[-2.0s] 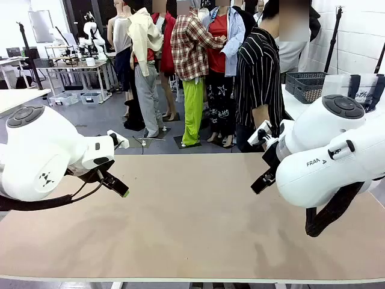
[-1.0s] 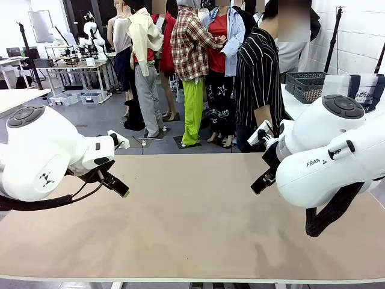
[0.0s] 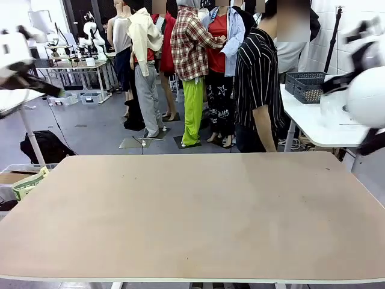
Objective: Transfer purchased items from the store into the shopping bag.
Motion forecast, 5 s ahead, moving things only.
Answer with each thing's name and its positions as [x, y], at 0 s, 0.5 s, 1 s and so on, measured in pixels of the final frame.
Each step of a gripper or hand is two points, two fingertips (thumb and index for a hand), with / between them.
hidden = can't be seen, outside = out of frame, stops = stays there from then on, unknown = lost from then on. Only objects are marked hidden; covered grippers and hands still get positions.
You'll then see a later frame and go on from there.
white shopping bag with navy handles: [354, 99] [354, 99] [354, 99] [354, 99] [351, 96] [320, 82] [297, 88] [262, 105] [221, 122] [171, 149] [177, 177]
hand on the left: outside outside [292, 116]/[295, 122] [350, 79]/[358, 76] [356, 73]/[367, 69] [312, 69]/[320, 67] [281, 81]/[286, 85] [237, 91]/[243, 96] [199, 91]/[207, 98] [179, 95]/[174, 97] [191, 125]/[183, 126]
hand on the right: outside outside outside [284, 98]/[291, 105] [286, 98]/[292, 103] outside outside outside outside [247, 147]/[245, 155] [245, 145]/[243, 153]
robot's left gripper: [61, 95]/[33, 83] outside outside stops
robot's right gripper: [359, 86]/[325, 93] outside outside stops

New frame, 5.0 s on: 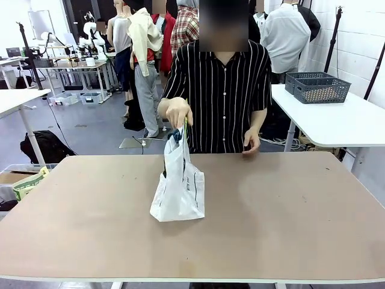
hand on the left: [191, 125]/[183, 126] outside outside outside outside outside [262, 145]/[265, 151] [280, 116]/[284, 119] [303, 91]/[309, 94] [322, 83]/[329, 87] [318, 91]/[324, 95]
hand on the right: [245, 145]/[243, 153] [240, 149]/[242, 151] outside outside [247, 151]/[251, 154] outside outside outside outside outside outside
robot's left gripper: outside outside [5, 134]/outside [73, 105]/[49, 96] [76, 104]/[51, 96] [129, 92]/[109, 85] [147, 92]/[128, 86] [161, 105]/[141, 100] [168, 101]/[148, 97] [174, 113]/[155, 109] [174, 120]/[156, 116]
robot's right gripper: outside outside outside [331, 97]/[301, 95] [329, 96]/[298, 94] [270, 103]/[243, 102] [241, 113]/[216, 109] [231, 118]/[203, 116] [213, 126]/[182, 125] [204, 134]/[174, 133] [201, 138]/[171, 137]

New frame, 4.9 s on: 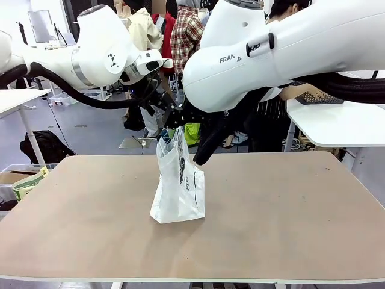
white shopping bag with navy handles: [177, 175] [177, 175] [178, 173] [177, 170] [175, 163] [173, 153] [168, 157] [164, 164] [163, 161] [164, 154] [161, 170]
dark grey plastic basket: [321, 91] [314, 94] [311, 94] [302, 88] [292, 92] [280, 101] [278, 115] [275, 134] [274, 161] [277, 176] [278, 175]
brown notebook: hidden hidden hidden hidden hidden [271, 107] [270, 118] [266, 136] [263, 163] [265, 177] [266, 176]
white and yellow tube: hidden hidden hidden hidden hidden hidden hidden hidden [263, 182] [266, 197] [266, 195]
yellow and black hand tool: hidden hidden hidden hidden hidden hidden hidden hidden [292, 173] [296, 188] [297, 188]
yellow block-shaped item: hidden hidden hidden hidden hidden hidden hidden hidden [283, 165] [286, 179] [286, 179]
hand on the left: [319, 89]/[325, 94] [313, 96]/[321, 102] [313, 98]/[321, 104] outside outside outside outside [239, 122]/[237, 130] [236, 142]/[237, 154] [238, 146]/[238, 167] [237, 152]/[238, 166]
hand on the right: outside outside outside outside outside outside outside outside [287, 128]/[297, 136] [289, 144]/[300, 151] [285, 136]/[298, 144]
robot's left gripper: [174, 119]/[155, 115] [173, 123]/[155, 120] [168, 126]/[159, 124] [163, 128]/[162, 128] [160, 122]/[160, 122] [147, 119]/[147, 119] [123, 112]/[123, 112] [126, 129]/[126, 129] [126, 129]/[126, 129] [104, 121]/[104, 121] [102, 137]/[102, 137]
robot's right gripper: [201, 137]/[172, 136] [200, 142]/[172, 142] [193, 145]/[181, 145] [188, 147]/[187, 147] [189, 148]/[189, 148] [199, 140]/[199, 140] [210, 142]/[209, 142] [197, 152]/[197, 152] [196, 149]/[195, 149] [223, 146]/[222, 146] [218, 161]/[217, 161]

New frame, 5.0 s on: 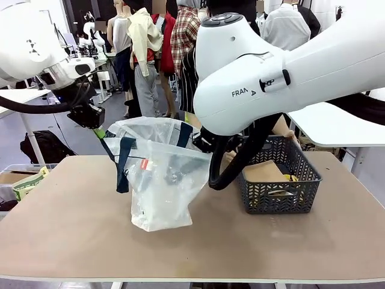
brown notebook: [266, 176] [266, 176] [266, 176] [266, 175] [265, 171] [264, 167] [264, 167] [257, 135] hidden [244, 101] [239, 108]
hand on the left: [237, 152]/[238, 166] [239, 149]/[239, 166] [244, 148]/[244, 164] [260, 161]/[267, 162] [263, 163]/[269, 169] [266, 164]/[273, 167] [266, 168]/[270, 175] [247, 128]/[252, 135] outside outside outside
robot's left gripper: [102, 137]/[102, 137] [123, 129]/[123, 129] stops
robot's right gripper: [218, 161]/[217, 161] [201, 161]/[200, 161] [197, 160]/[197, 160] stops

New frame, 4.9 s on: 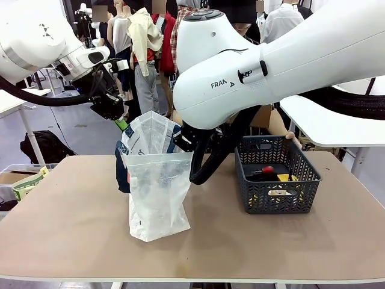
brown notebook: [248, 108] [205, 105] [163, 102] [148, 149] [146, 161] [147, 164] [147, 167] [150, 179] [152, 190] stops
small black item: [263, 179] [263, 179] [263, 179] [263, 179] [263, 179] [213, 166] [150, 151] [156, 184] [161, 211] stops
hand on the left: outside outside [146, 84]/[153, 76] outside [266, 176]/[270, 180] [220, 157]/[212, 167] [162, 134]/[138, 151] [216, 154]/[213, 165] [241, 161]/[250, 167] [168, 123]/[159, 125] outside

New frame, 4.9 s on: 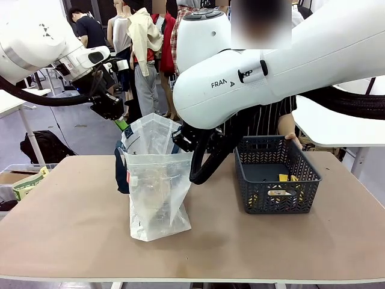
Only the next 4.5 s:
white and yellow tube: [266, 195] [266, 195] [266, 193] [265, 180] [264, 168] [253, 126] hidden hidden hidden hidden
yellow and black hand tool: [297, 188] [297, 188] [297, 188] [297, 188] [297, 188] [297, 188] [297, 188] [297, 188] hidden [154, 222]
hand on the left: outside outside outside outside [274, 162]/[287, 162] [226, 129]/[225, 134] [211, 146]/[202, 152] [284, 175]/[295, 176] [266, 129]/[275, 127] [184, 117]/[162, 118]

